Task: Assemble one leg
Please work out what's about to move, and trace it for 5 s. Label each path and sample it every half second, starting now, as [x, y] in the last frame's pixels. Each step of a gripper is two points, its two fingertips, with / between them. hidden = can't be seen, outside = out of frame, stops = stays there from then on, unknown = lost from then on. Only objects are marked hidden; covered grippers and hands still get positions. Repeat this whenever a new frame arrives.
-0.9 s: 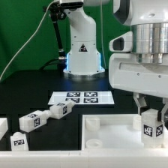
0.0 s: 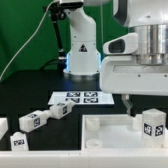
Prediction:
gripper: [137, 116]/outside [135, 119]/outside [138, 121]/[166, 117] [146, 120]/[159, 118] [144, 119]/[160, 119] [148, 117]/[163, 119] [149, 116]/[159, 120] [139, 116]/outside [136, 119]/outside [144, 119]/outside [145, 119]/outside

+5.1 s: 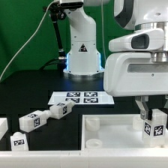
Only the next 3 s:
white table leg with tags: [155, 129] [155, 129] [154, 128] [151, 128] stops
gripper: [149, 119]/[165, 117] [149, 118]/[164, 118] [148, 118]/[163, 119] [140, 116]/[162, 120] [136, 106]/outside [135, 100]/outside [134, 101]/outside

